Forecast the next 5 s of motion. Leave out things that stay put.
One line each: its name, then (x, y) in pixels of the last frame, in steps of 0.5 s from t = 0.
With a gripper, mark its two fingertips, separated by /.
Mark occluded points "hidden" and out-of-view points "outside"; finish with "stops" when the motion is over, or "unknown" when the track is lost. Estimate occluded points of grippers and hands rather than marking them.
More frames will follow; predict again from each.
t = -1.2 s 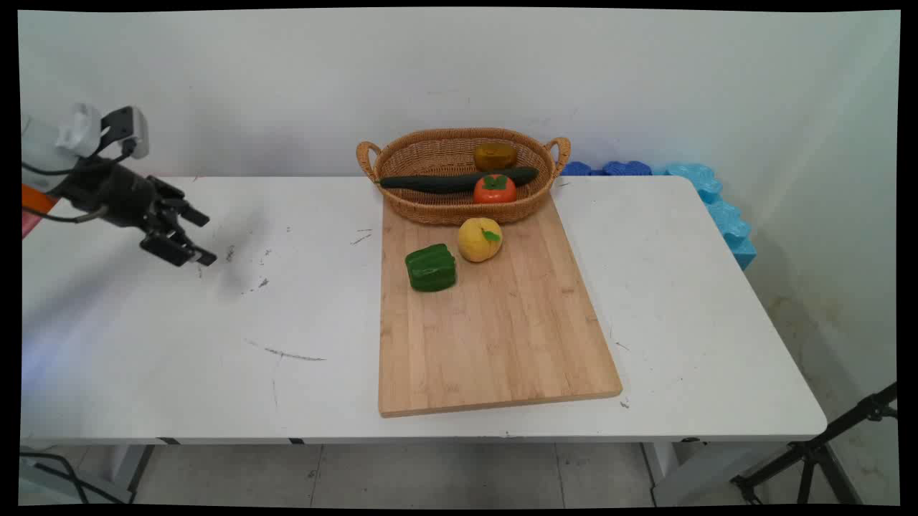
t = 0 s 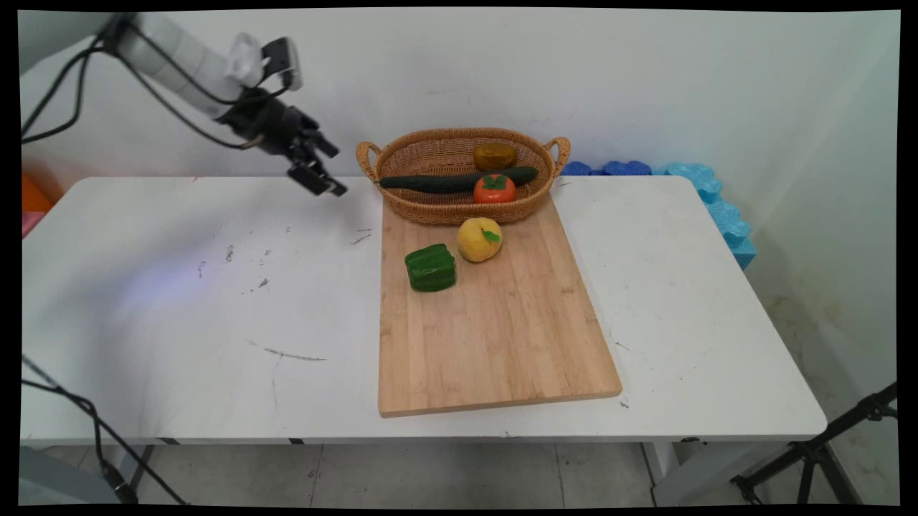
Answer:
brown kiwi fruit: (495, 156) (495, 156) (495, 156) (495, 156) (495, 156) (495, 156) (495, 156) (496, 155) (497, 149) (497, 140) (498, 133)
black robot gripper: (343, 192)/(336, 152) (395, 171)/(388, 132) (438, 159)/(432, 122) (468, 159)/(463, 122) (483, 165)/(481, 128) (488, 171)/(491, 133) (489, 175)/(496, 137) (493, 171)/(497, 142) (496, 163)/(499, 138) (498, 153)/(500, 130) (501, 147)/(502, 123)

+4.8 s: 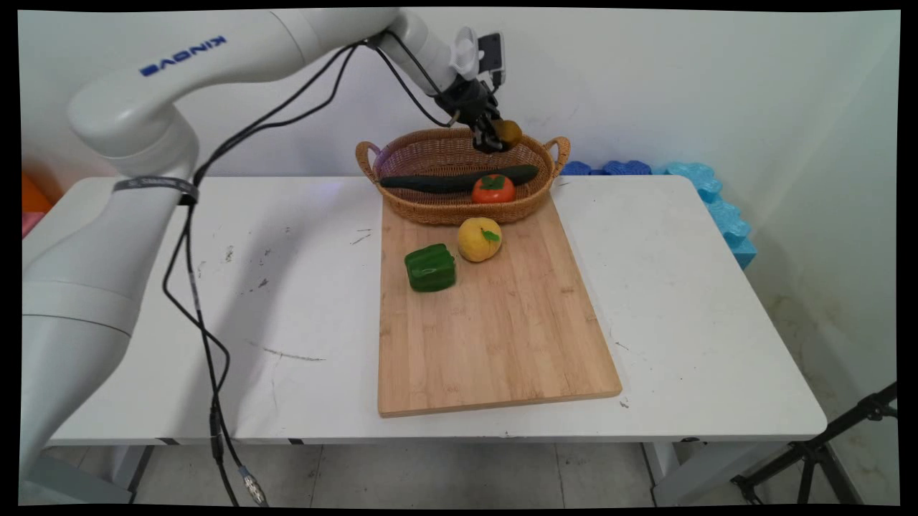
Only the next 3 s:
brown kiwi fruit: (498, 135) (498, 131) (500, 154) (505, 185) (510, 215) (517, 238) (524, 252)
black robot gripper: (499, 148)/(501, 125) (504, 145)/(503, 120) (508, 168)/(507, 141) (515, 198)/(513, 171) (524, 226)/(520, 201) (530, 248)/(526, 224) (538, 262)/(533, 238)

